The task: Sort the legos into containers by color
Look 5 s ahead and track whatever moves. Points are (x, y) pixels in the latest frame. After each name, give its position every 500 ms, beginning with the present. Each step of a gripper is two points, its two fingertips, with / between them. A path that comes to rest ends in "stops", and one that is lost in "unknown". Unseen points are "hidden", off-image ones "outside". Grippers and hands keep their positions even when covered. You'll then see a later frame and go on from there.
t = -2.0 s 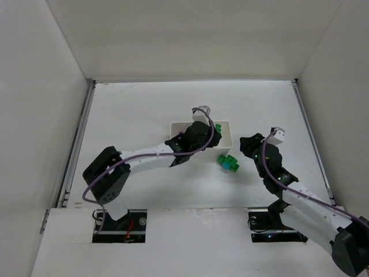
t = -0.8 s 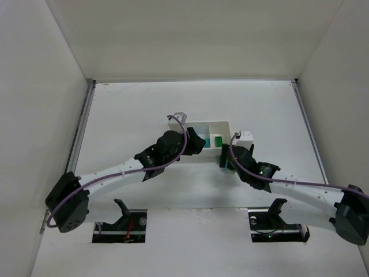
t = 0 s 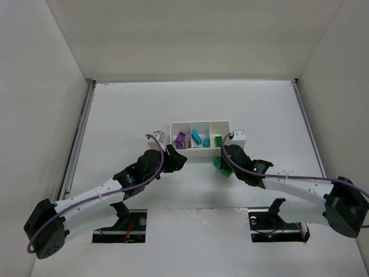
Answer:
small green lego brick: (227, 172) (223, 176) (222, 176) (209, 169) (201, 164) (198, 168) (197, 167) (195, 157) (195, 157) (202, 153) (212, 143)
rounded teal lego brick: hidden hidden (215, 168) (204, 162) (196, 155) (192, 160) (191, 162) (188, 161) (189, 162) (188, 160) (175, 146)
small green lego brick: (217, 162) (213, 166) (215, 163) (203, 155) (194, 150) (191, 155) (189, 156) (187, 155) (188, 155) (186, 153) (171, 139)
flat green lego plate: (223, 167) (219, 170) (219, 169) (207, 162) (198, 158) (195, 162) (194, 164) (192, 163) (191, 163) (185, 159) (171, 146)
robot's left gripper: (178, 158)/(186, 157) (175, 162)/(182, 162) (175, 162)/(182, 162) (180, 165)/(191, 165) (185, 165)/(196, 165) (188, 169)/(199, 169) (191, 170)/(199, 171) (191, 169)/(198, 169) (189, 168)/(196, 168) (188, 170)/(194, 170) (173, 146)/(178, 145)
robot's right gripper: (221, 159)/(229, 158) (214, 166)/(225, 164) (217, 166)/(224, 165) (207, 159)/(213, 158) (200, 151)/(206, 151) (197, 155)/(202, 155) (194, 159)/(199, 159) (193, 158)/(198, 158) (193, 159)/(198, 159) (198, 153)/(203, 154) (210, 139)/(216, 139)

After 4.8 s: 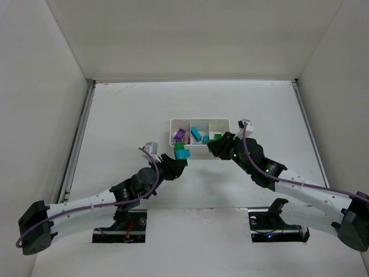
small green lego brick: (211, 147) (215, 137) (218, 130) hidden hidden hidden hidden hidden hidden hidden (220, 141)
rounded teal lego brick: (182, 154) (162, 132) (150, 117) (147, 119) (144, 122) (149, 123) (163, 129) (178, 138) (185, 151) (188, 160) (188, 161)
small green lego brick: (179, 146) (157, 126) (143, 112) (140, 114) (137, 118) (142, 118) (158, 122) (176, 131) (187, 145) (192, 155) (191, 156)
flat green lego plate: (179, 154) (158, 132) (144, 117) (141, 119) (138, 123) (143, 123) (158, 128) (176, 141) (185, 157) (188, 168) (187, 169)
small green lego brick: hidden hidden hidden hidden hidden hidden hidden (182, 151) (184, 163) (186, 173) (186, 174)
robot's left gripper: (180, 160)/(185, 160) (156, 127)/(162, 125) (150, 127)/(156, 124) (142, 128)/(147, 124) (143, 132)/(149, 128) (146, 132)/(152, 129) (161, 138)/(167, 136) (174, 145)/(180, 144) (185, 162)/(189, 161) (187, 171)/(190, 170) (185, 172)/(189, 171)
robot's right gripper: (208, 143)/(214, 144) (216, 130)/(222, 130) (216, 131)/(223, 131) (223, 124)/(229, 125) (220, 128)/(226, 129) (219, 128)/(226, 128) (216, 129)/(225, 129) (209, 128)/(214, 127) (189, 155)/(197, 147) (187, 164)/(193, 155) (185, 165)/(190, 159)

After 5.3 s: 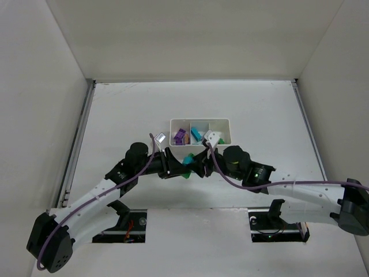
rounded teal lego brick: (188, 161) (198, 154) (201, 142) (199, 138) hidden hidden hidden (196, 138) stops
small green lego brick: (191, 156) (191, 149) (185, 142) (183, 137) (184, 138) (184, 138) (186, 137) (194, 131) (184, 129) (184, 129) (195, 127)
flat green lego plate: (187, 169) (186, 160) (181, 152) (179, 148) (181, 149) (181, 148) (180, 147) (171, 141) (168, 140) stops
small green lego brick: (186, 174) (183, 165) (180, 158) (179, 154) hidden hidden hidden hidden hidden hidden hidden
robot's left gripper: (185, 172)/(189, 170) (183, 163)/(186, 161) (177, 153)/(180, 151) (178, 152)/(182, 150) (181, 154)/(185, 154) (180, 152)/(185, 152) (180, 152)/(186, 153) (170, 146)/(176, 146) (167, 145)/(172, 144) (164, 145)/(170, 144) (162, 145)/(168, 144)
robot's right gripper: (187, 165)/(191, 159) (200, 153)/(204, 149) (200, 140)/(205, 139) (198, 129)/(208, 128) (186, 132)/(199, 130) (183, 139)/(193, 139) (182, 140)/(187, 140) (193, 134)/(198, 134) (182, 132)/(188, 132) stops

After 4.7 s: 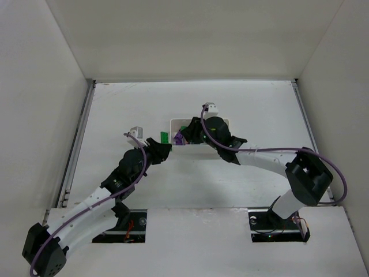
small green lego brick: (184, 129) (203, 126) (220, 125) (219, 134) hidden hidden hidden hidden hidden hidden hidden
flat green lego plate: (165, 140) (165, 140) (166, 141) (172, 141) (184, 146) (188, 149) (188, 149) (187, 149) (186, 148) (190, 146) (192, 145)
robot's left gripper: (164, 145)/(170, 144) (162, 146)/(168, 145) (165, 147)/(171, 145) (172, 147)/(177, 146) (183, 148)/(186, 149) (188, 153)/(188, 154) (187, 151)/(188, 152) (186, 149)/(187, 150) (179, 144)/(183, 144) (172, 146)/(178, 144) (178, 153)/(190, 155)
robot's right gripper: (182, 131)/(187, 131) (186, 134)/(191, 134) (217, 127)/(223, 128) (215, 128)/(228, 130) (192, 140)/(203, 136) (188, 141)/(193, 137) (187, 141)/(191, 138) (187, 139)/(188, 139) (189, 139)/(191, 138) (194, 137)/(196, 137) (195, 134)/(197, 134)

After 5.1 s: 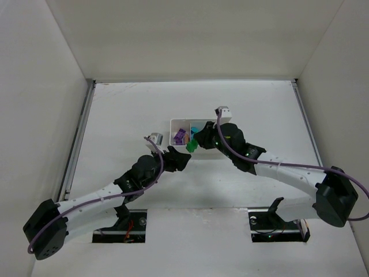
flat green lego plate: (192, 145) (190, 147) (190, 148) (191, 148) (193, 148) (210, 137) (213, 137) (213, 136) hidden hidden (213, 136)
small green lego brick: (190, 148) (188, 149) (187, 151) (188, 151) (189, 151) (186, 146) (191, 144) (209, 134) (219, 133) stops
robot's left gripper: (178, 153)/(190, 154) (180, 149)/(191, 150) (183, 150)/(192, 153) (186, 151)/(193, 153) (187, 150)/(193, 153) (185, 145)/(190, 147) (189, 144)/(195, 145) (207, 131)/(213, 131) (215, 130)/(228, 131) (194, 122)/(214, 122) (131, 146)/(151, 137)
robot's right gripper: (194, 135)/(196, 134) (192, 138)/(194, 137) (191, 139)/(193, 138) (190, 140)/(192, 140) (194, 138)/(196, 138) (210, 128)/(212, 128) (217, 127)/(229, 128) (242, 126)/(242, 126) (244, 125)/(247, 126) (242, 124)/(249, 128) (241, 123)/(256, 131)

